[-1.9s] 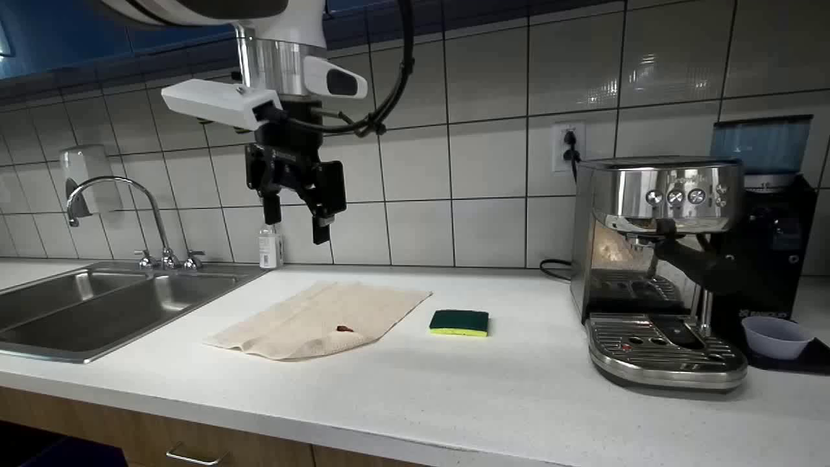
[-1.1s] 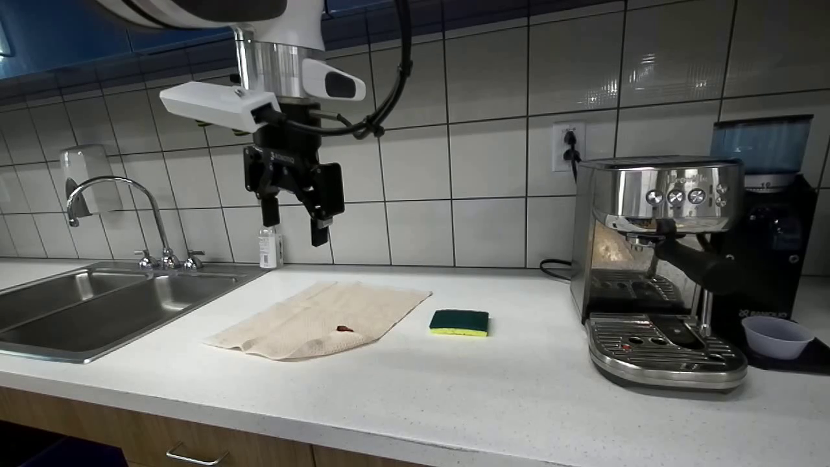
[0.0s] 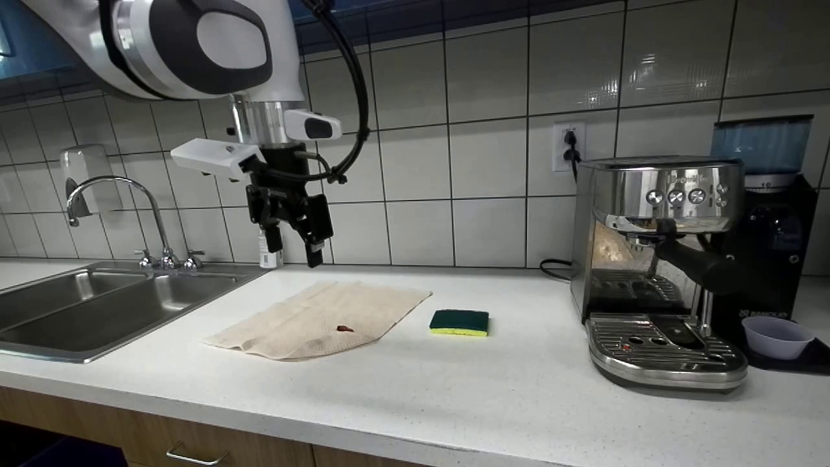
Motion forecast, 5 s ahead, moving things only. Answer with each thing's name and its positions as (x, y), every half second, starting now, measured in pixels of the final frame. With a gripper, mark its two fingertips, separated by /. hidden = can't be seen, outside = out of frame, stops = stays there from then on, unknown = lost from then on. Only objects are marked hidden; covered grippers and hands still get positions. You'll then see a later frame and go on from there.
gripper: (316, 264)/(277, 252) (312, 286)/(277, 274) (318, 304)/(283, 294) (323, 319)/(288, 311) (324, 332)/(291, 324) (327, 341)/(296, 333) (334, 349)/(305, 340) (340, 350)/(311, 341) (344, 350)/(315, 341) (341, 352)/(320, 346) (330, 350)/(326, 349)

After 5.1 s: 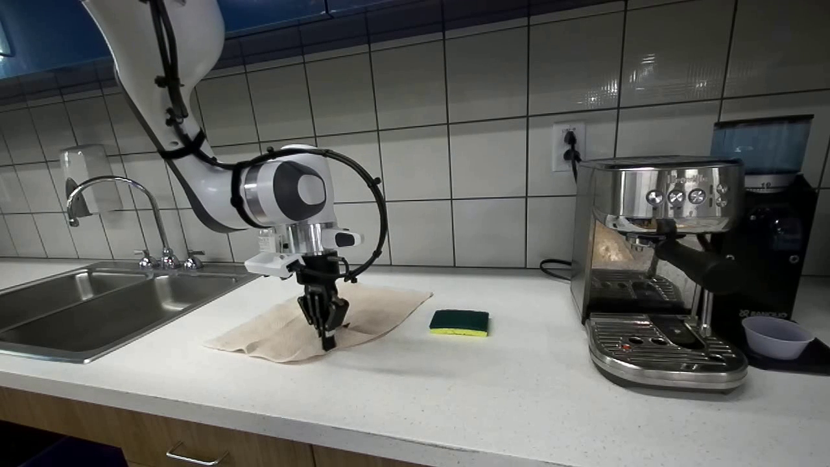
beige cloth towel: (322, 322) (322, 322) (321, 320) (320, 316) (320, 312) (321, 309) (322, 306) (322, 302) (321, 301) stops
gripper: (329, 349)/(326, 349) (328, 349)/(326, 349) (330, 337)/(328, 336) (328, 320)/(327, 320) (332, 301)/(331, 301) (330, 294)/(328, 293) (327, 289)/(325, 289) (323, 286)/(322, 286) stops

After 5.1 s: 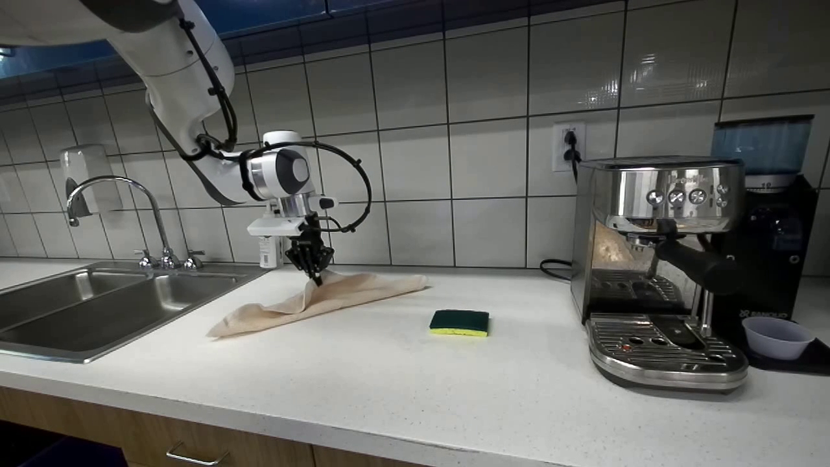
gripper: (318, 286)/(316, 286) (317, 288)/(316, 288) (318, 291)/(317, 291) (324, 291)/(312, 291) (331, 286)/(304, 286) (331, 285)/(303, 285) (331, 285)/(303, 286) (331, 287)/(303, 287) (329, 288)/(301, 287) (325, 286)/(297, 284) (322, 285)/(295, 283)

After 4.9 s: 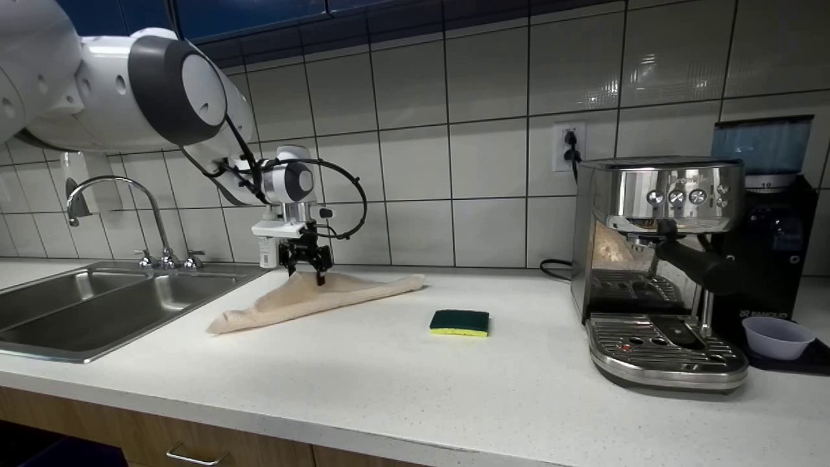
gripper: (322, 285)/(295, 283) (323, 286)/(296, 283) (326, 282)/(300, 279) (331, 278)/(304, 274) (330, 274)/(304, 270) (342, 273)/(316, 268) (356, 273)/(330, 268) (362, 274)/(337, 269) (372, 280)/(348, 275) (384, 282)/(361, 275) (396, 283)/(374, 275)

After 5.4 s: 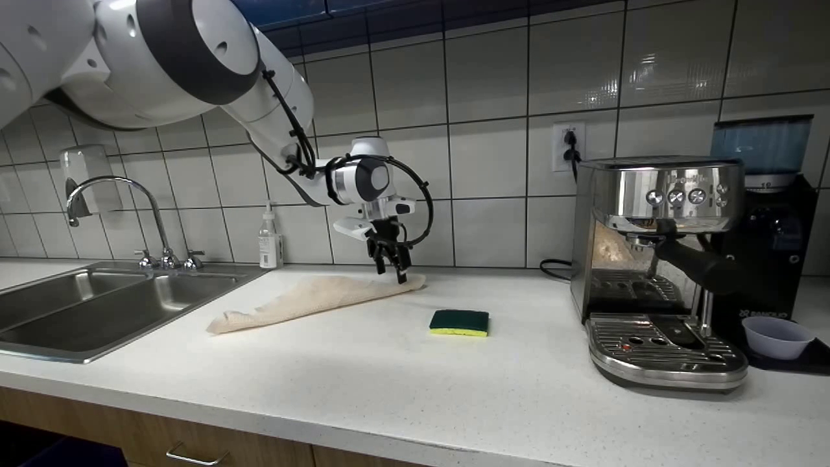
gripper: (403, 283)/(383, 276) (413, 286)/(392, 278) (418, 290)/(399, 282) (421, 292)/(402, 283) (422, 290)/(403, 281) (422, 291)/(404, 282) (420, 291)/(408, 285) (415, 288)/(413, 287) (413, 285)/(412, 284) (409, 277)/(408, 276) (404, 270)/(404, 270)

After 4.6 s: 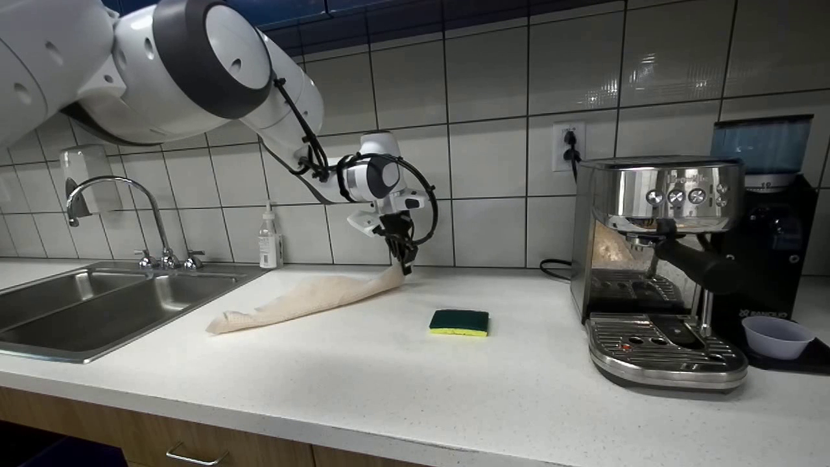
gripper: (408, 275)/(407, 275) (402, 269)/(402, 268) (390, 265)/(389, 265) (375, 265)/(374, 264) (359, 266)/(359, 265) (344, 269)/(343, 268) (341, 270)/(340, 269) (327, 270)/(326, 269) (319, 269)/(318, 269) (314, 269)/(313, 269) (304, 268)/(303, 268)

